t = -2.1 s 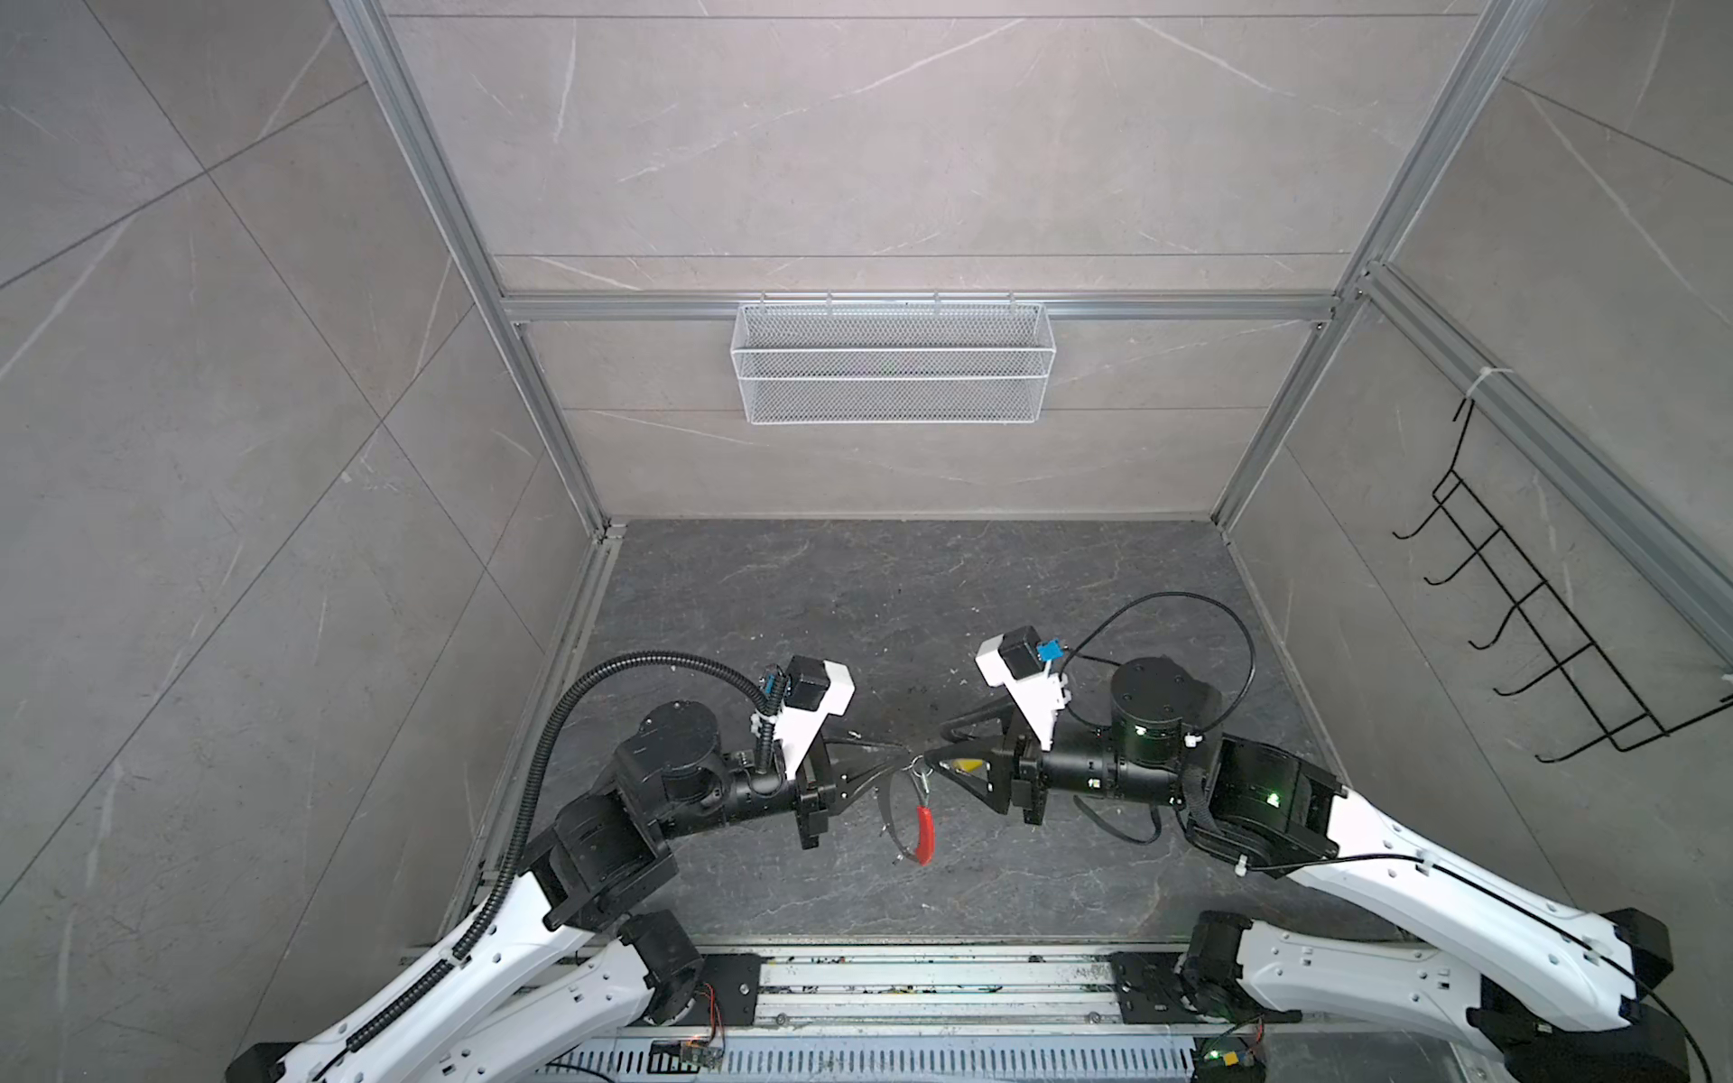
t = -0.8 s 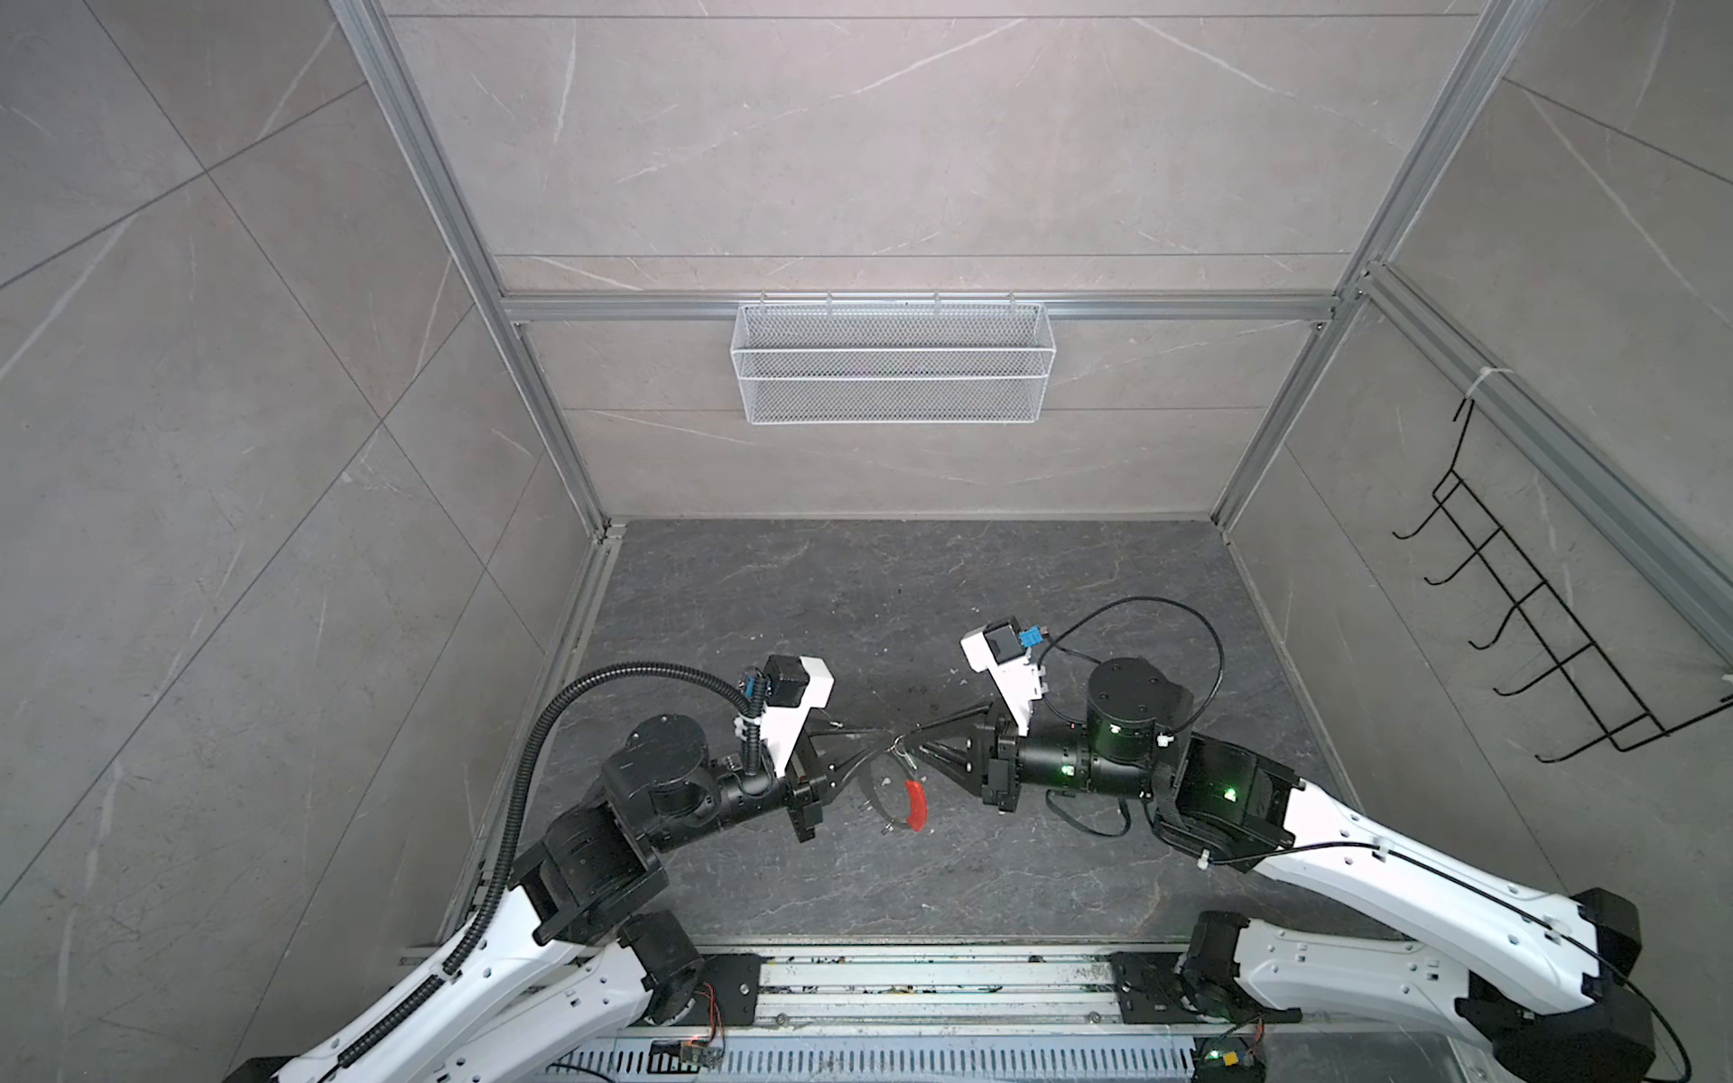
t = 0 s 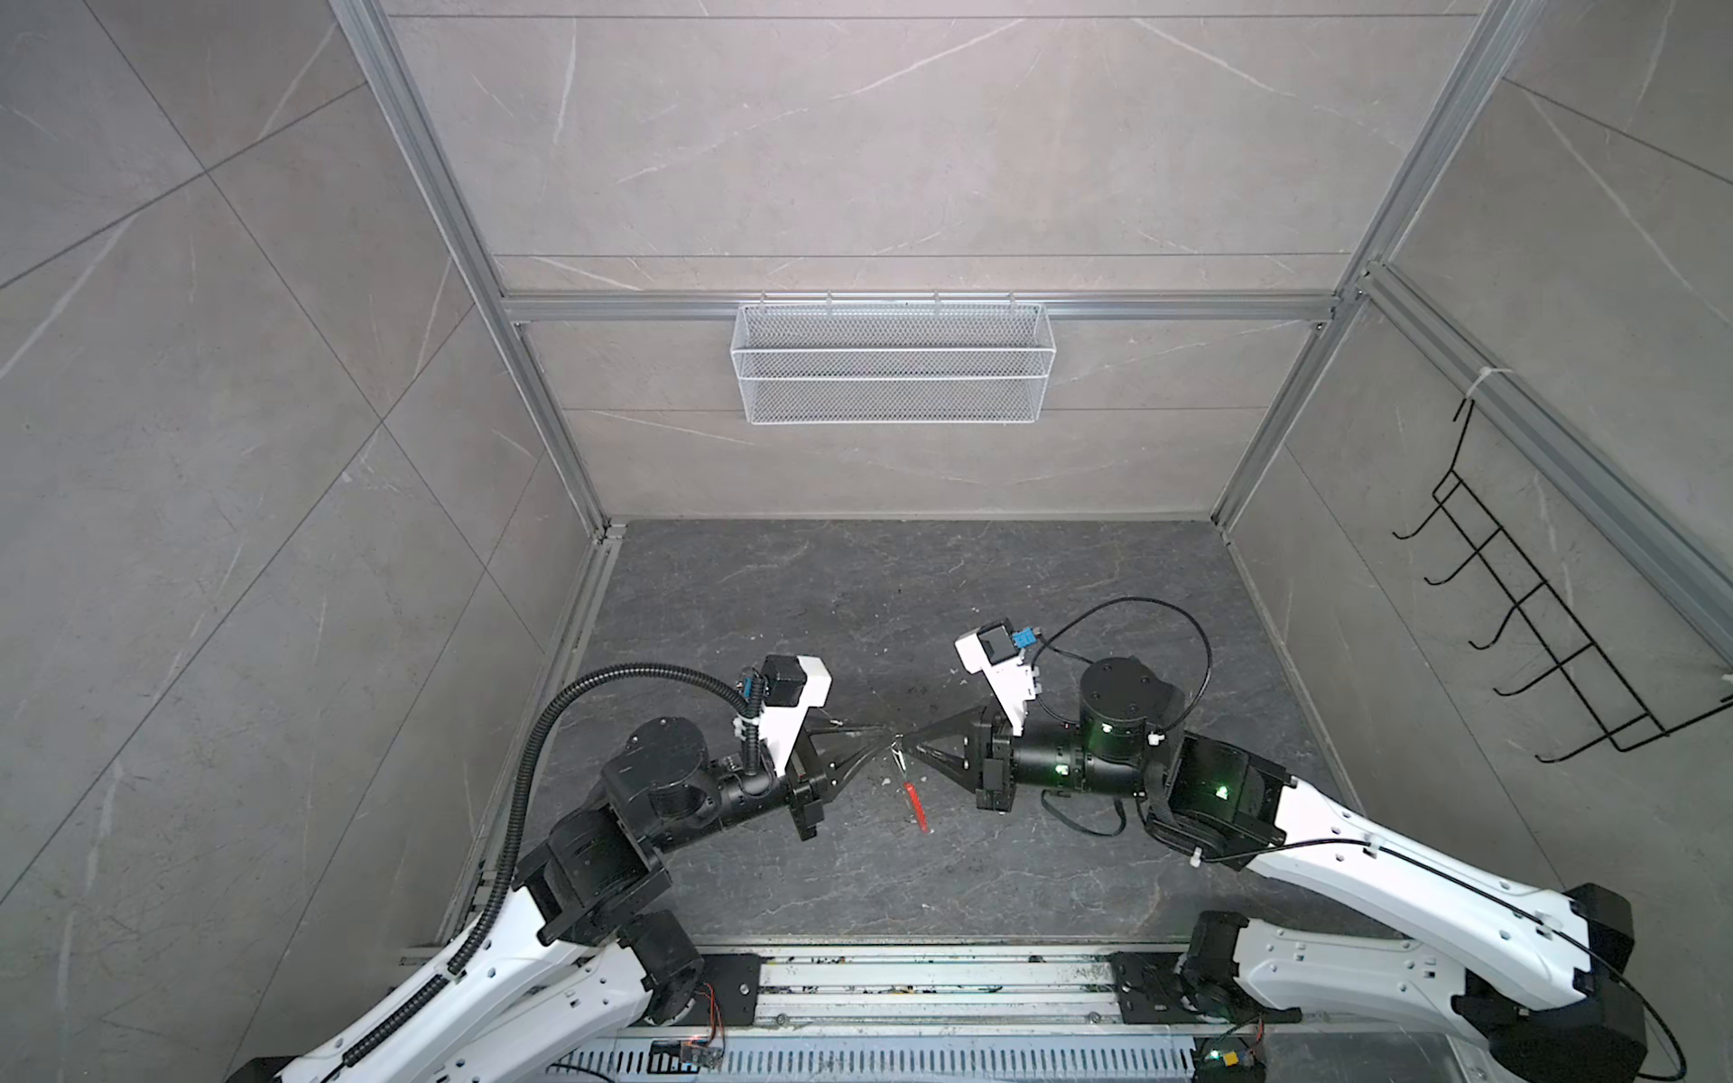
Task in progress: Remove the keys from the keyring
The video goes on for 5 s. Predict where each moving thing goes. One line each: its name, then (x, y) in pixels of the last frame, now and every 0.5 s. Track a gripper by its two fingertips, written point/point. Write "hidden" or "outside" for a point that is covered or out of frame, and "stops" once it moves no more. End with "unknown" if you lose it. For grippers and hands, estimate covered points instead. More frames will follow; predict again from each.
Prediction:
large metal keyring with red sleeve: (910, 785) (895, 790) (890, 777) (901, 760) (891, 766) (867, 772) (857, 774) (856, 774) (861, 759) stops
key with green tag: (902, 761) (895, 766) (886, 768) (886, 765) (928, 761) hidden hidden (1043, 791) hidden hidden hidden
robot's left gripper: (890, 735)/(891, 736) (886, 742)/(887, 743) (881, 739)/(882, 740) (888, 725)/(889, 727) (869, 717)/(870, 718) (856, 724)/(857, 725) (851, 727)/(852, 728) (854, 726)/(855, 727) (849, 711)/(851, 712) (849, 704)/(850, 705) (828, 697)/(855, 710)
robot's right gripper: (904, 743)/(904, 743) (897, 747)/(897, 747) (891, 750)/(891, 750) (871, 753)/(871, 753) (934, 741)/(934, 741) (965, 738)/(965, 738) (1022, 778)/(1022, 778) (1020, 761)/(1052, 767) (909, 791)/(936, 754) (851, 777)/(874, 747) (872, 736)/(873, 734)

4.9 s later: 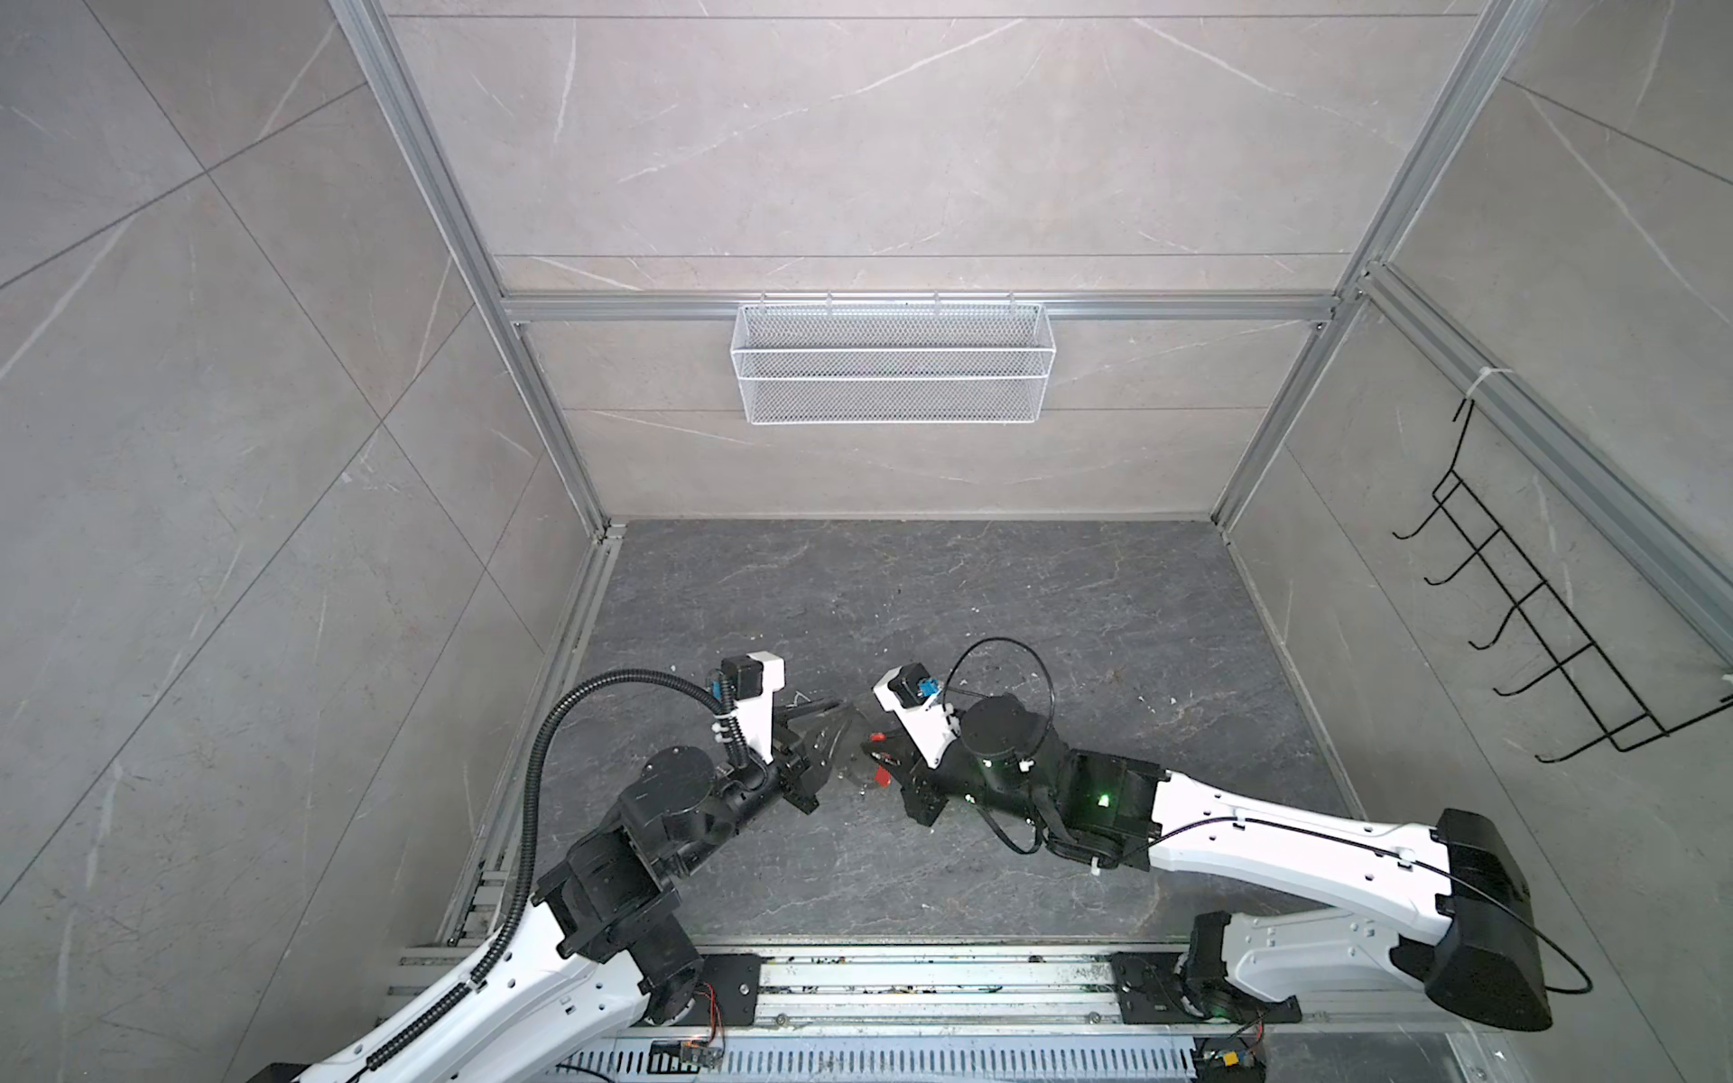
large metal keyring with red sleeve: (856, 750) (845, 769) (858, 793) stops
robot's left gripper: (839, 701)/(854, 708) (773, 686)/(834, 712) (771, 687)/(831, 713) (779, 684)/(842, 708) (691, 648)/(765, 634) (632, 692)/(698, 677) stops
robot's right gripper: (866, 745)/(868, 743) (853, 754)/(854, 753) (867, 776)/(885, 771) (907, 740)/(944, 730) (969, 702)/(1017, 691) (987, 688)/(1045, 677) (1016, 686)/(1078, 678) (1015, 687)/(1081, 677) (1044, 671)/(1118, 656) (1104, 667)/(1174, 667) (1085, 672)/(1148, 670)

